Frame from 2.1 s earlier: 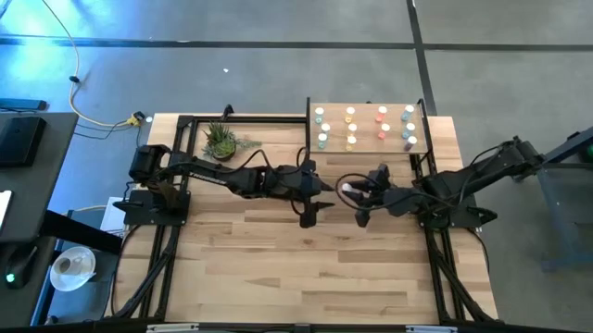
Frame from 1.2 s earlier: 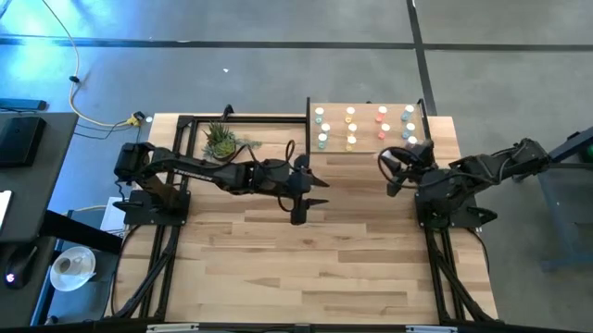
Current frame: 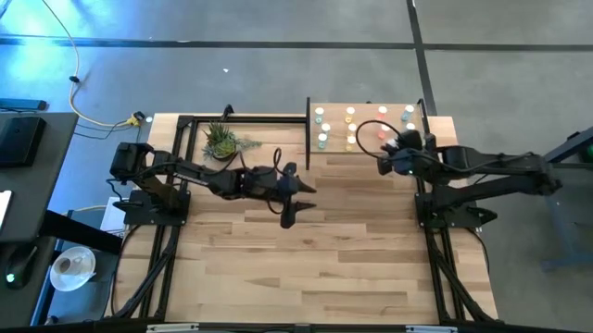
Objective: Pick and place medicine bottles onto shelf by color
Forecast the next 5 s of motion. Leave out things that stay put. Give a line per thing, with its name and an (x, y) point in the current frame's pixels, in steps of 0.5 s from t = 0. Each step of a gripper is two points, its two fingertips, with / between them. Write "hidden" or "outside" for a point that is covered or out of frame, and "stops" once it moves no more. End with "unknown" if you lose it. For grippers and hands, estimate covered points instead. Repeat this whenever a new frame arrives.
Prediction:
robot's left gripper: (316, 193)/(316, 205) (316, 194)/(316, 207) (316, 194)/(316, 207) (316, 194)/(316, 207) (316, 195)/(316, 207) (315, 192)/(315, 205) (295, 186)/(295, 200) (273, 189)/(273, 201) (262, 191)/(263, 203) (256, 189)/(258, 201) (253, 186)/(254, 198)
robot's right gripper: (387, 144)/(393, 141) (383, 140)/(389, 138) (380, 140)/(386, 138) (379, 140)/(388, 138) (382, 137)/(391, 135) (382, 139)/(390, 137) (367, 161)/(374, 154) (351, 192)/(354, 184) (352, 199)/(354, 191) (359, 194)/(361, 186) (370, 189)/(372, 181)

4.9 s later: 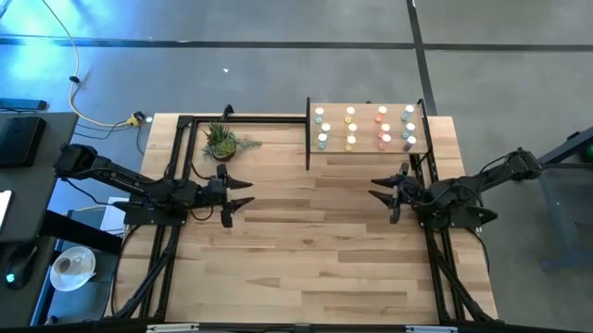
robot's left gripper: (253, 186)/(255, 198) (249, 184)/(251, 197) (247, 185)/(248, 197) (247, 185)/(248, 197) (247, 185)/(248, 198) (247, 185)/(248, 198) (241, 180)/(242, 192) (235, 175)/(236, 187) (228, 170)/(228, 182) (224, 167)/(224, 179) (221, 165)/(221, 177)

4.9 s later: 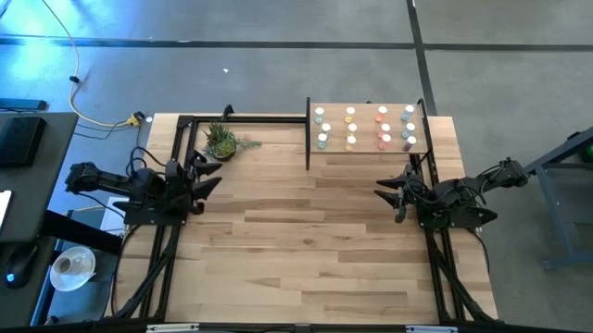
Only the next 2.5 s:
robot's left gripper: (223, 166)/(223, 178) (213, 160)/(212, 172) stops

